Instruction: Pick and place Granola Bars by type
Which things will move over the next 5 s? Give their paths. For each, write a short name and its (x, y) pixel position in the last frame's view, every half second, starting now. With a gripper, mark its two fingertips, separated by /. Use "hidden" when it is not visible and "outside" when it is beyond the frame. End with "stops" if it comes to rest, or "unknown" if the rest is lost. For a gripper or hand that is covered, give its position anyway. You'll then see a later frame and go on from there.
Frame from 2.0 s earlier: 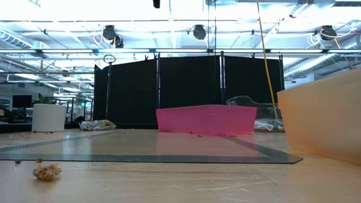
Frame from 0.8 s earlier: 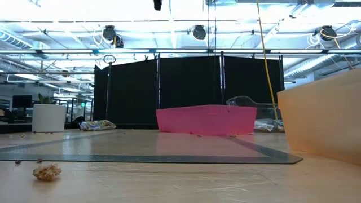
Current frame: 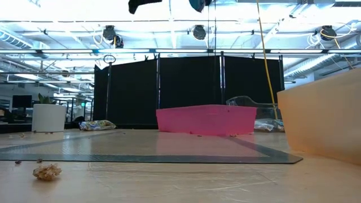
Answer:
blue granola bar: (196, 2) (204, 30) (210, 54) (214, 72) (219, 87) (222, 96) hidden hidden hidden hidden hidden
robot's left gripper: outside (150, 2)/outside (150, 4)/outside (149, 6)/outside (143, 9)/outside (133, 20)/(135, 10) (134, 23)/(136, 13) (133, 24)/(135, 14) (132, 26)/(135, 17) (100, 66)/(106, 65) (94, 87)/(104, 89)
robot's right gripper: outside (192, 24)/(192, 24) (198, 56)/(198, 56) (198, 75)/(198, 75) (206, 89)/(206, 89) (213, 105)/(213, 105) (220, 117)/(220, 117) (223, 123)/(220, 122) (224, 117)/(216, 115) (200, 46)/(199, 48) outside

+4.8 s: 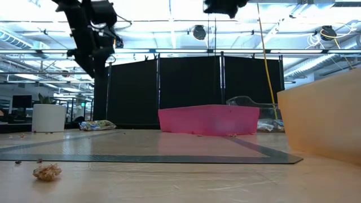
yellow patterned granola bar: (98, 125) (98, 125) (98, 125) (98, 125) (98, 125) (98, 125) (109, 101) (130, 60) (148, 19) (157, 2) hidden
robot's left gripper: (96, 78)/(105, 79) (92, 95)/(102, 97) (93, 110)/(102, 112) (91, 125)/(99, 128) (93, 129)/(98, 130) (95, 130)/(95, 130) (107, 109)/(107, 109) (134, 66)/(134, 65) (156, 18)/(156, 18) outside outside
robot's right gripper: (202, 2)/(202, 11) outside outside outside outside outside outside outside outside outside outside

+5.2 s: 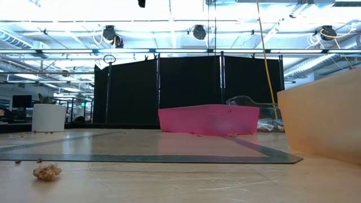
yellow patterned granola bar: hidden hidden hidden hidden (191, 0) (197, 7) (202, 30) (204, 52) (206, 75) (207, 96) (206, 108)
robot's right gripper: outside outside outside outside outside outside (192, 33)/(192, 34) (201, 63)/(201, 63) (197, 76)/(196, 76) (203, 100)/(203, 100) (200, 113)/(200, 113)

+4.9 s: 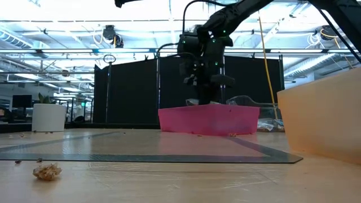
robot's left gripper: outside outside outside (147, 0)/outside (147, 2)/outside (145, 1)/outside outside outside outside outside (89, 9)/outside
robot's right gripper: (202, 110)/(201, 110) (204, 123)/(204, 123) (205, 125)/(202, 124) (211, 126)/(204, 124) (211, 107)/(201, 106) (205, 48)/(202, 49) outside outside outside outside (263, 0)/(256, 17)

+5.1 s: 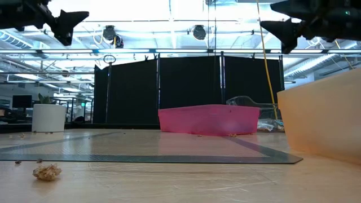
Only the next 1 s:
robot's left gripper: (89, 12)/outside (88, 32)/(72, 11) (87, 34)/(70, 14)
robot's right gripper: (267, 2)/(259, 18) (271, 22)/(263, 36) (279, 12)/(270, 26)

